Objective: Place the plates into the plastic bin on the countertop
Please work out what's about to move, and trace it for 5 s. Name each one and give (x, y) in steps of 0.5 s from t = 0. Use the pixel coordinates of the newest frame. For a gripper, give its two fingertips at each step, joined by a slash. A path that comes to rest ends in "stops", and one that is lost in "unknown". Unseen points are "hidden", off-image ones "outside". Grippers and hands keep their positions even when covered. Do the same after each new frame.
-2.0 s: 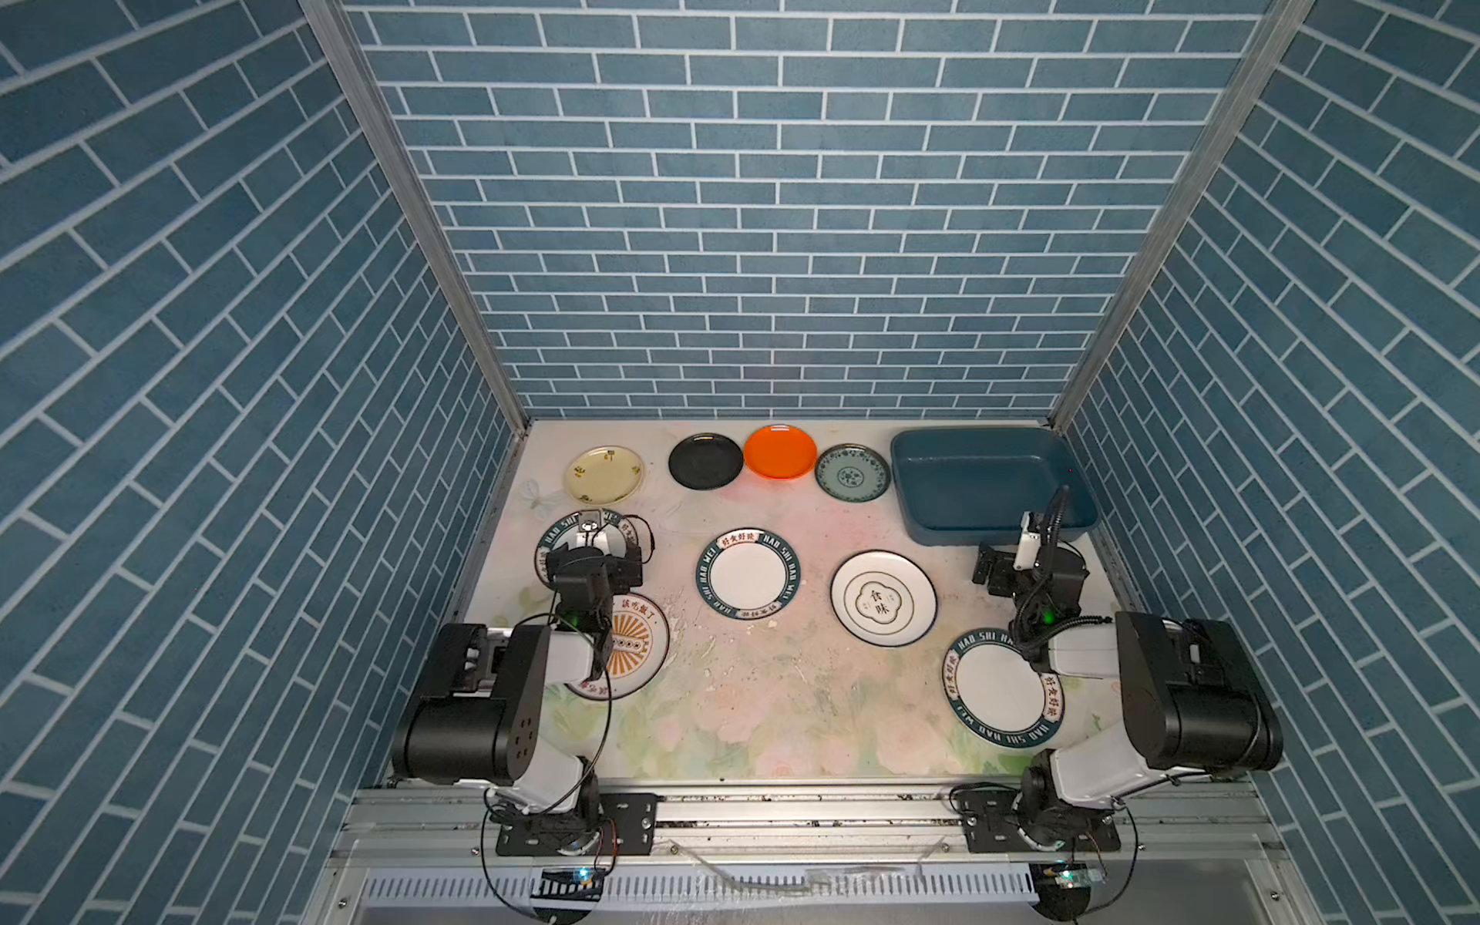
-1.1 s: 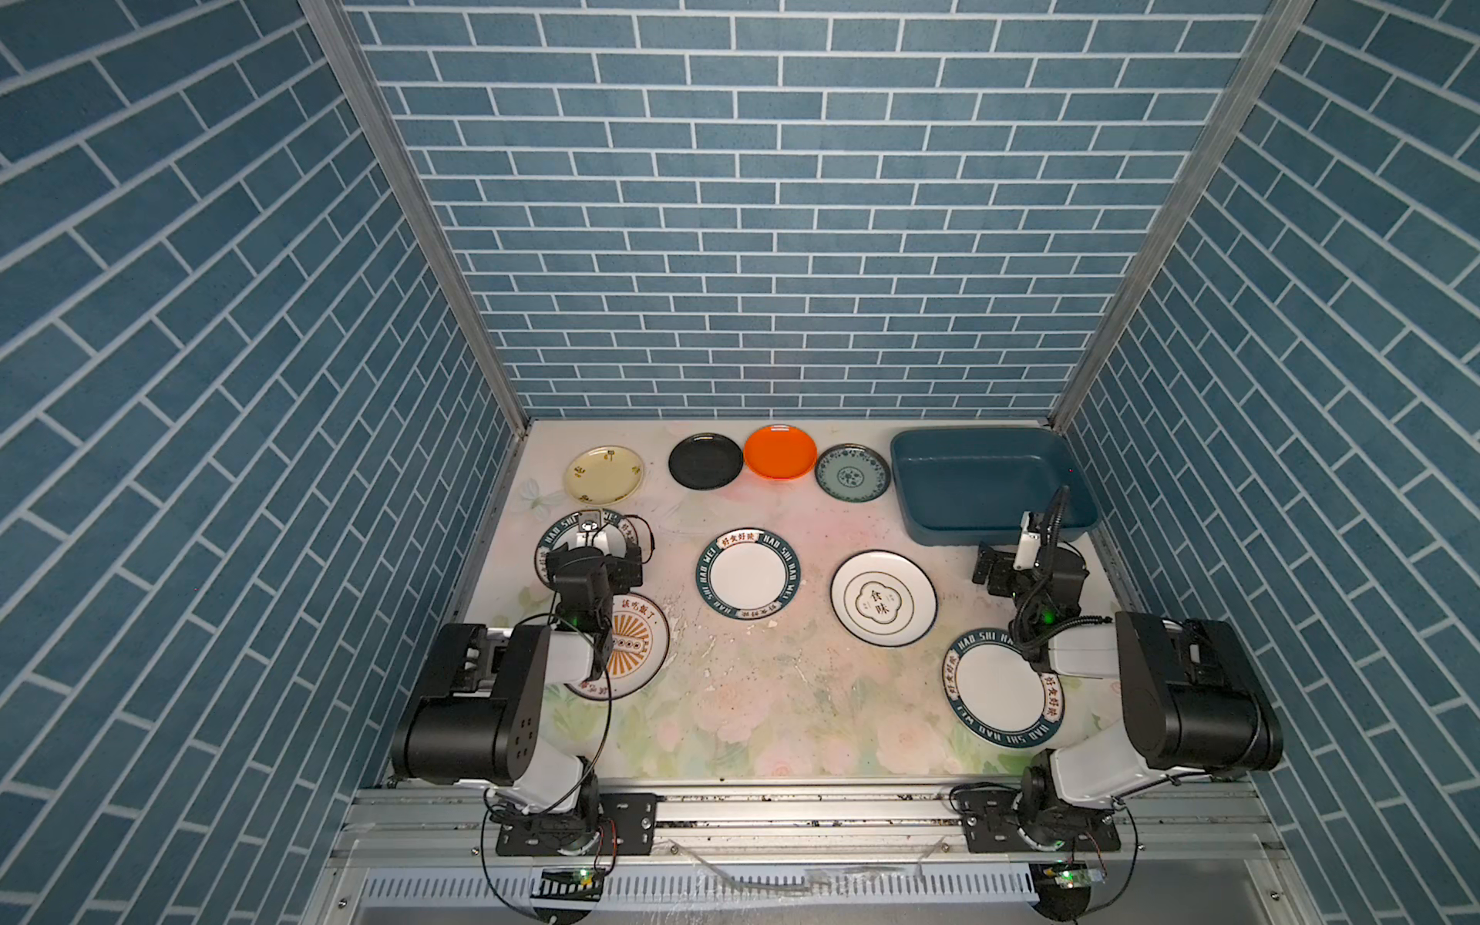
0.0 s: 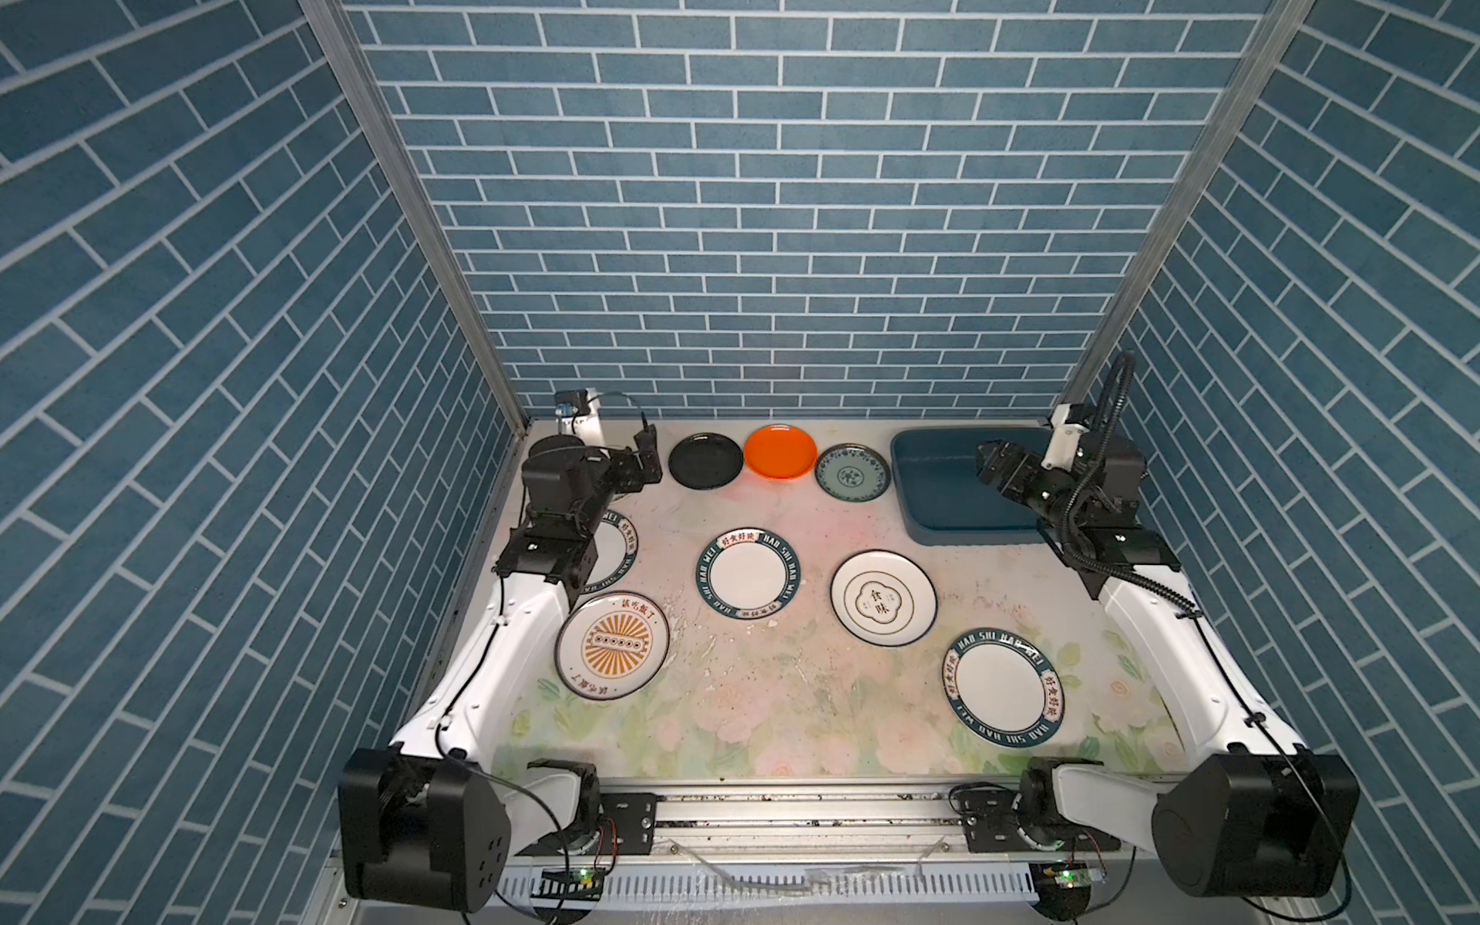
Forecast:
robot's left gripper: (595, 435)/(656, 430) (690, 471)/(739, 456) (686, 496)/(729, 475) (742, 529)/(783, 504) (851, 599)/(899, 591) (910, 660)/(956, 658) (922, 673)/(964, 667) (944, 665)/(974, 657) (948, 667)/(966, 662) stops
robot's right gripper: (976, 445)/(1023, 467) (823, 463)/(864, 483) (825, 451)/(861, 470) (926, 453)/(981, 484) (1040, 504)/(1108, 543) (1016, 515)/(1077, 548) (1004, 525)/(1060, 556) (1010, 534)/(1067, 565) stops

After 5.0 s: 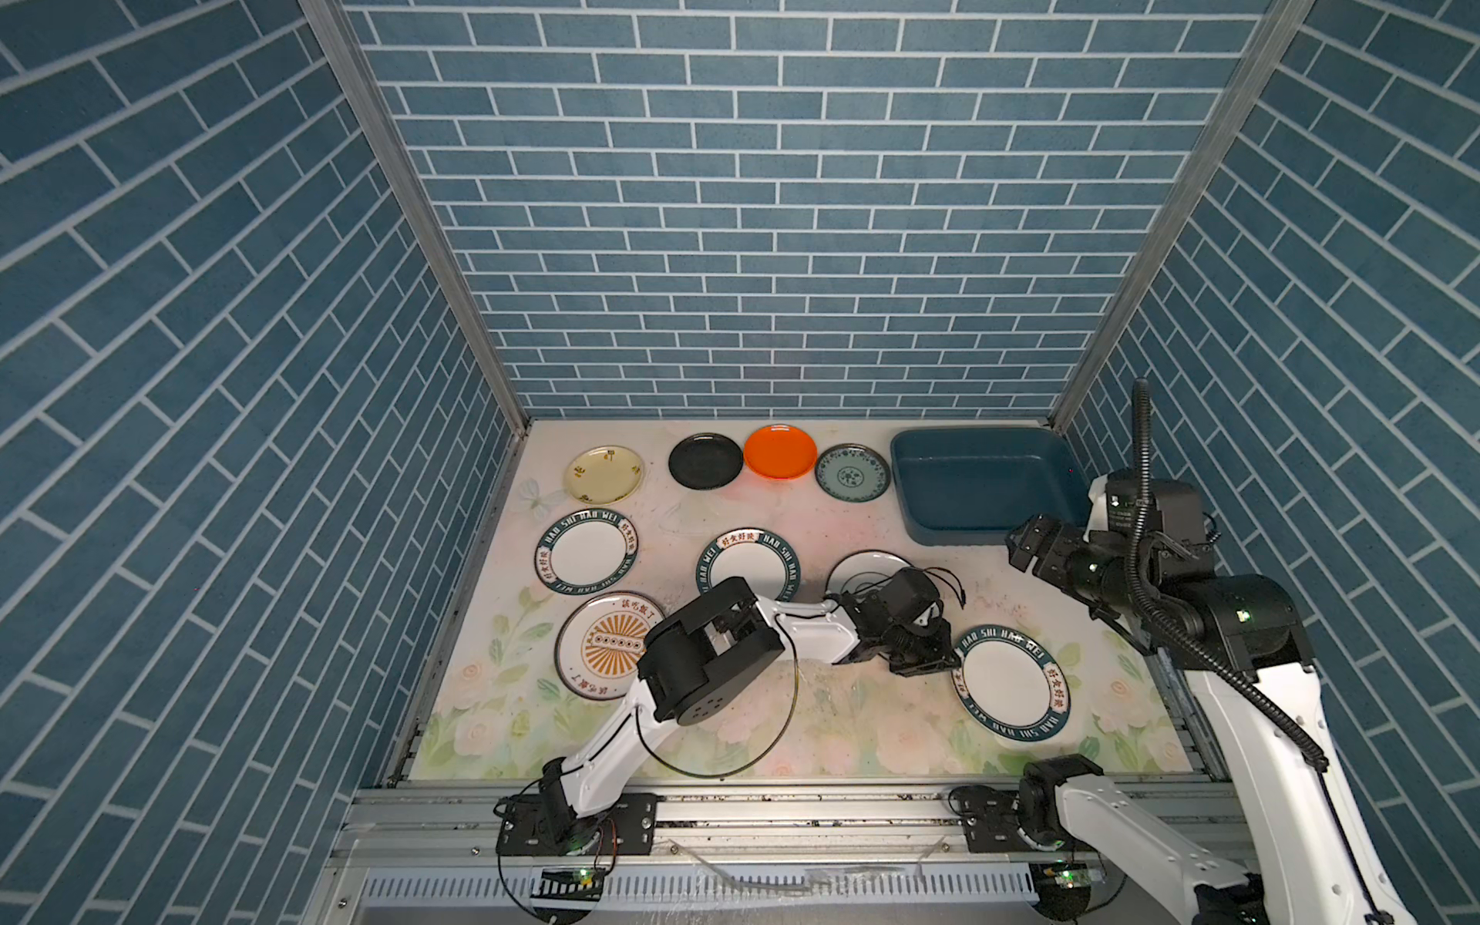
green-rimmed white plate: (1008, 682) (997, 666) (974, 562) (943, 488) (941, 481) (946, 474) (944, 474) (945, 481) (952, 483) (964, 483) (965, 481)
robot's left gripper: (957, 666)/(959, 665) (947, 647)/(950, 647) (922, 548)/(923, 547) (894, 484)/(896, 483) (891, 478)/(892, 476) (895, 471)/(897, 470) (895, 470)/(897, 469) (871, 479)/(895, 450) (823, 439)/(854, 415) (795, 457)/(832, 439) (765, 480)/(807, 462)
robot's right gripper: (1011, 535)/(1070, 566) (1001, 526)/(1059, 558) (982, 484)/(1032, 522) (1001, 484)/(1025, 524) (988, 490)/(1002, 520) (986, 495)/(992, 509) (989, 492)/(990, 494) (988, 498)/(989, 501) (996, 486)/(997, 489) stops

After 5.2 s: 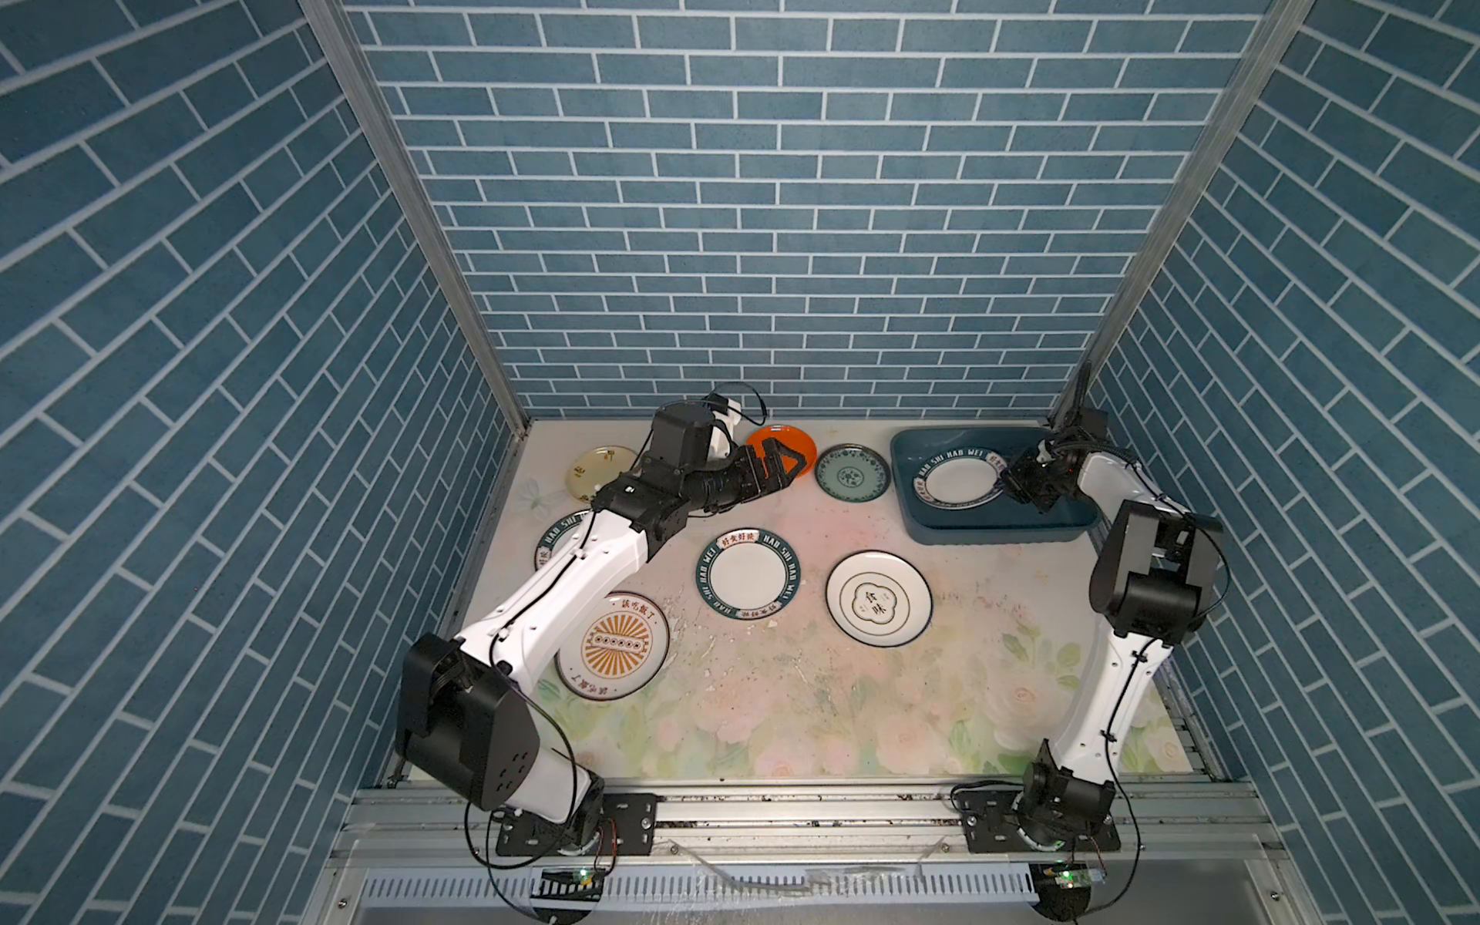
white plate with black motif: (879, 597) (879, 597) (879, 597) (879, 597) (879, 597) (879, 597) (877, 597) (874, 597) (871, 597) (884, 568) (909, 521)
robot's left gripper: (760, 480)/(803, 461) (756, 482)/(800, 461) (754, 490)/(798, 469) (762, 524)/(805, 504) (791, 581)/(829, 562) (808, 606)/(845, 587) (808, 602)/(848, 582) (803, 592)/(846, 573) (803, 590)/(846, 572) (806, 573)/(850, 557) (824, 506)/(868, 493)
robot's right gripper: (997, 484)/(999, 486) (1003, 486)/(1008, 491) (999, 490)/(1016, 509) (1011, 431)/(1034, 452) (954, 474)/(989, 496) (934, 559)/(965, 580) (917, 608)/(941, 626) (909, 605)/(927, 619) (913, 614)/(916, 616) (916, 607)/(918, 609) (942, 548)/(944, 549)

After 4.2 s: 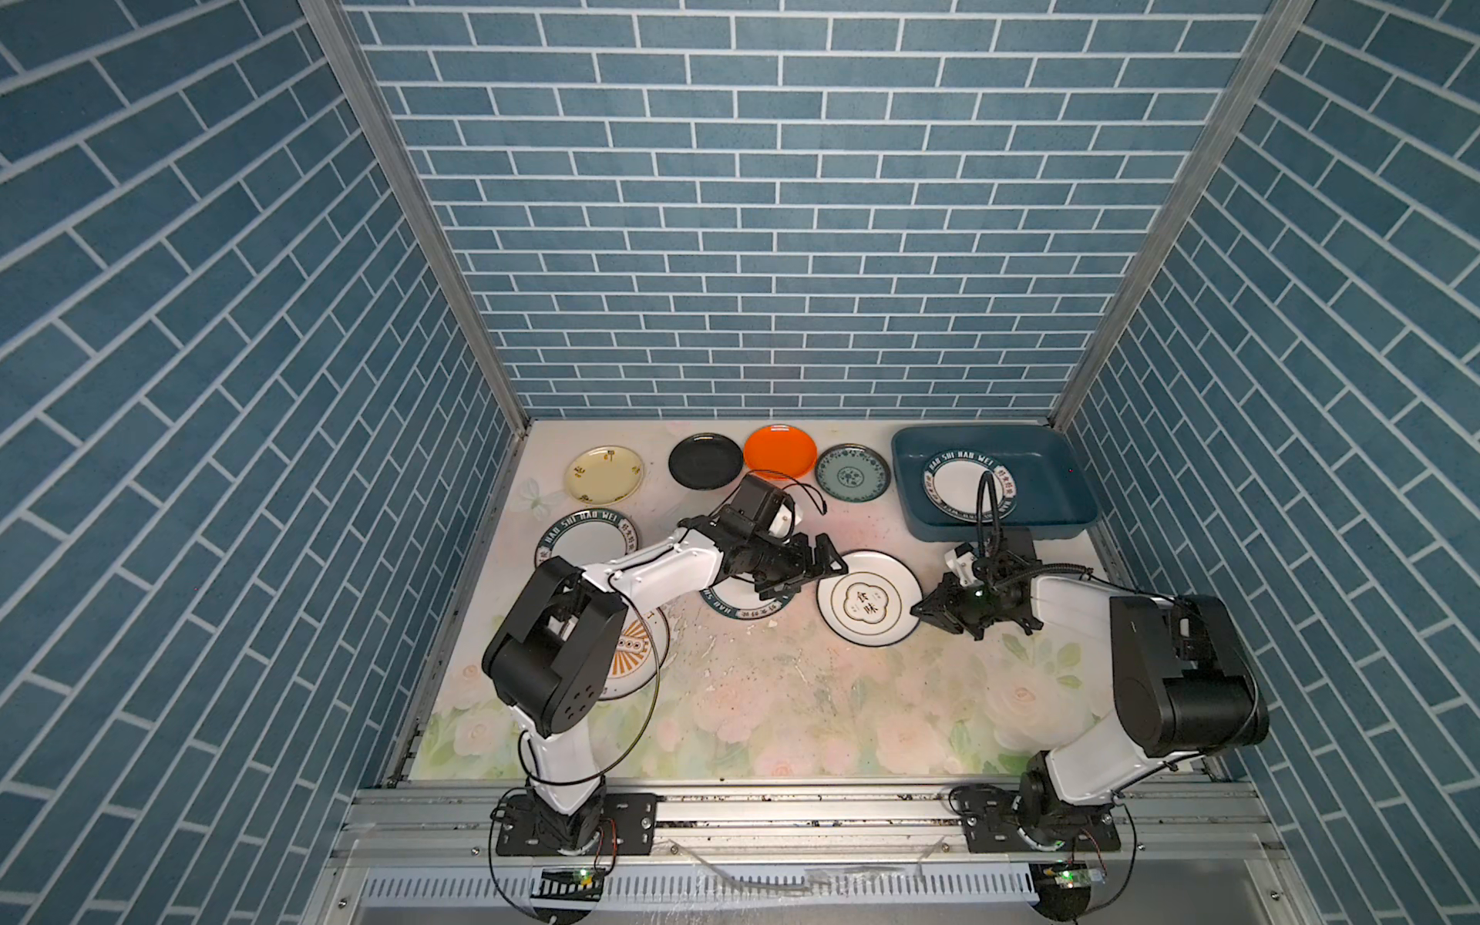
white plate with black motif: (869, 597) (894, 549) (919, 502) (951, 471) (992, 465) (982, 470) (972, 475) stops
robot's left gripper: (802, 587)/(846, 570) (811, 551)/(855, 536) (828, 490)/(872, 478) (854, 467)/(894, 451) (867, 477)/(907, 461) (861, 472)/(900, 455) (857, 473)/(897, 457) (852, 481)/(893, 464) (843, 483)/(885, 468) (827, 483)/(869, 467) (790, 496)/(834, 477)
robot's right gripper: (912, 613)/(915, 615) (928, 598)/(930, 600) (947, 519)/(950, 520) (1000, 490)/(1002, 492) (1026, 483)/(1028, 485) (1009, 485)/(1011, 487) (1000, 481)/(1003, 483) (995, 481)/(1009, 496) (992, 468)/(1017, 489) (1004, 457)/(1037, 481) (981, 453)/(1016, 474)

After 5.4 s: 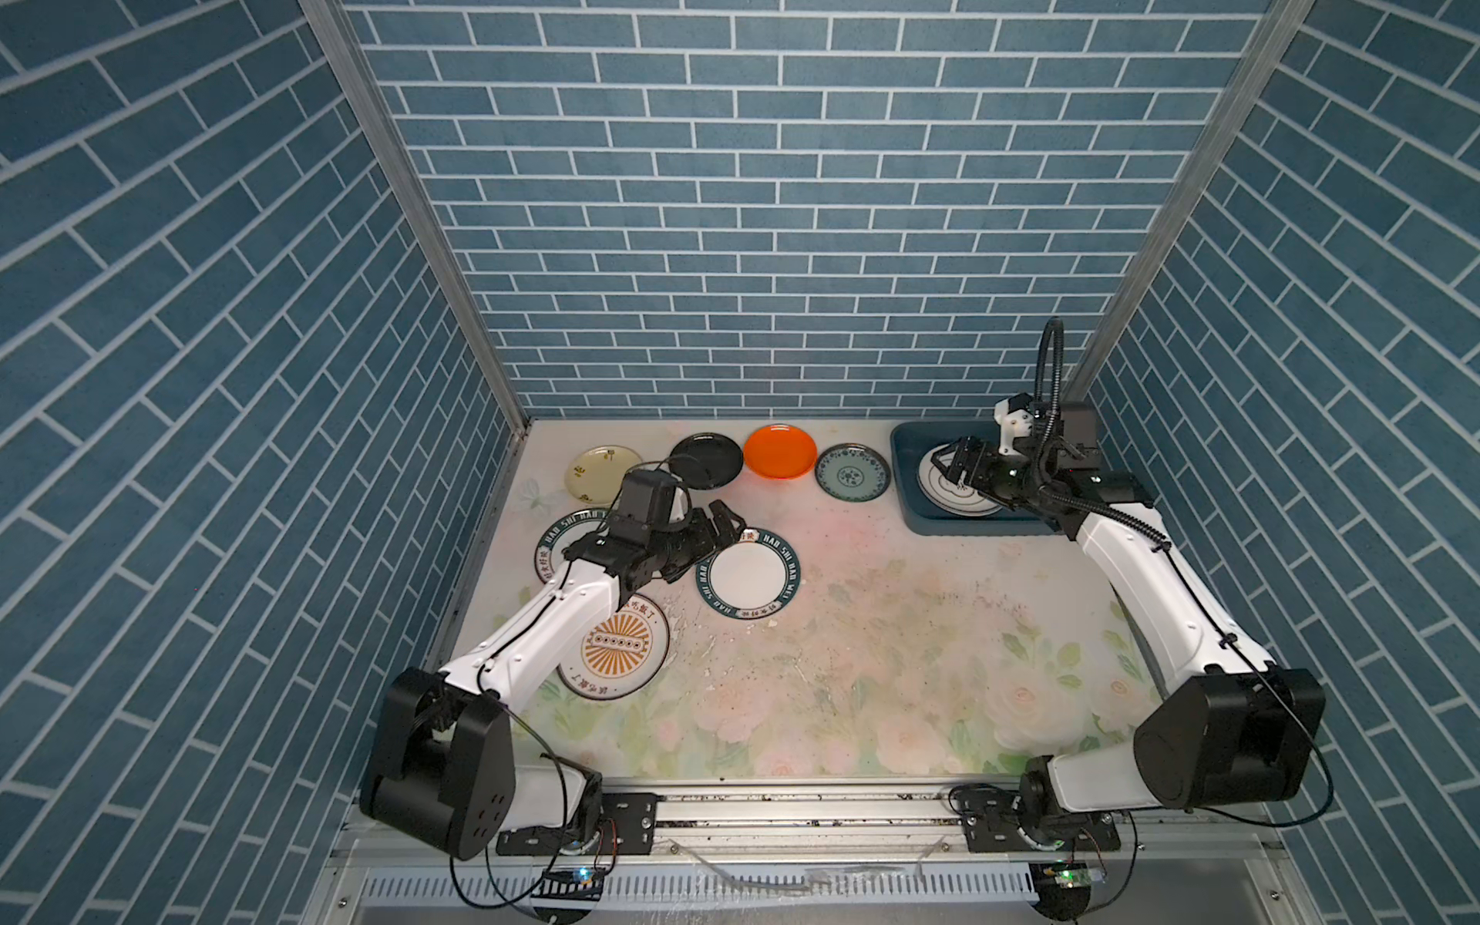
green-rimmed white plate: (747, 573) (747, 573) (747, 573) (751, 570) (757, 549) (770, 506) (800, 460) (808, 465) (811, 469) (837, 470) (889, 463)
robot's left gripper: (702, 553)/(745, 525) (687, 594)/(725, 564) (697, 600)/(728, 573) (711, 589)/(717, 583) (716, 571)/(718, 570) (723, 506)/(724, 505) (755, 477)/(756, 476) (762, 477)/(763, 476) (758, 486)/(770, 469) (722, 485)/(759, 456) (728, 483)/(772, 463)
robot's right gripper: (935, 457)/(971, 476) (876, 447)/(919, 465) (859, 450)/(901, 467) (860, 443)/(903, 461) (855, 440)/(896, 459) (846, 442)/(877, 461) (841, 453)/(863, 469) (848, 462)/(856, 468) (853, 468)/(854, 469) (865, 472)/(866, 474) (942, 473)/(944, 475)

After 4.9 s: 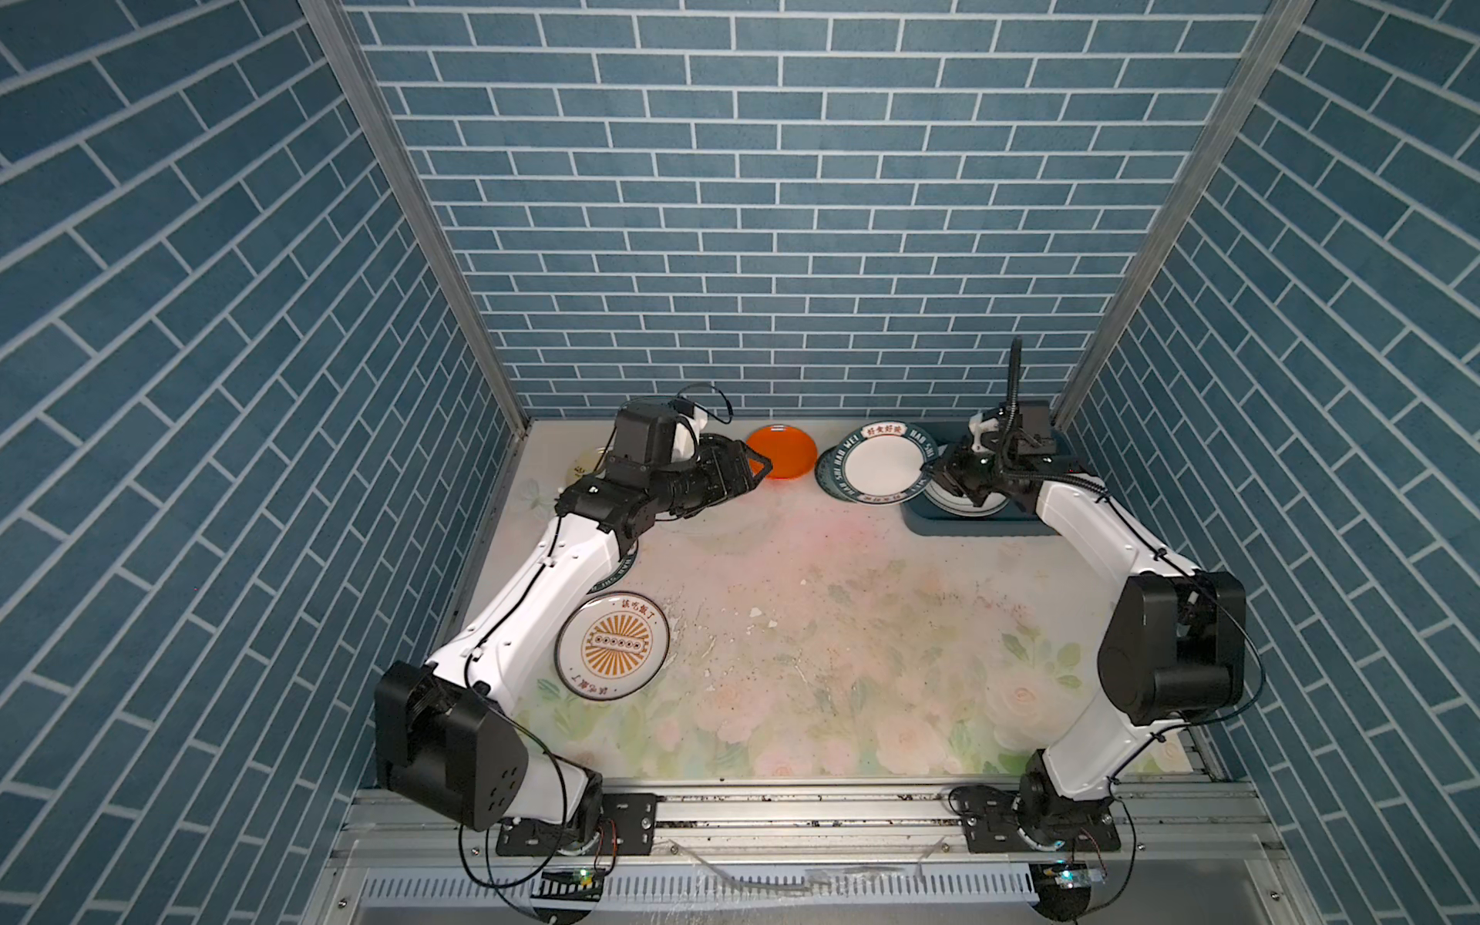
green-rimmed white plate: (883, 462) (914, 466) (944, 469) (963, 473) stops
robot's left gripper: (726, 485)/(770, 465) (736, 472)/(780, 455) (739, 459)/(784, 442) (738, 457)/(783, 439) (738, 457)/(783, 439) (701, 476)/(746, 452) (601, 576)/(640, 531) (576, 692)/(605, 632) (589, 724)/(611, 665) (600, 696)/(611, 651) (605, 693)/(609, 676)
robot's right gripper: (923, 467)/(925, 469) (988, 474)/(989, 477) (1000, 485)/(1001, 487) (997, 478)/(999, 481) (992, 471)/(1010, 497) (991, 455)/(1014, 485) (932, 403)/(966, 429) (879, 418)/(916, 441) (862, 429)/(896, 450) stops

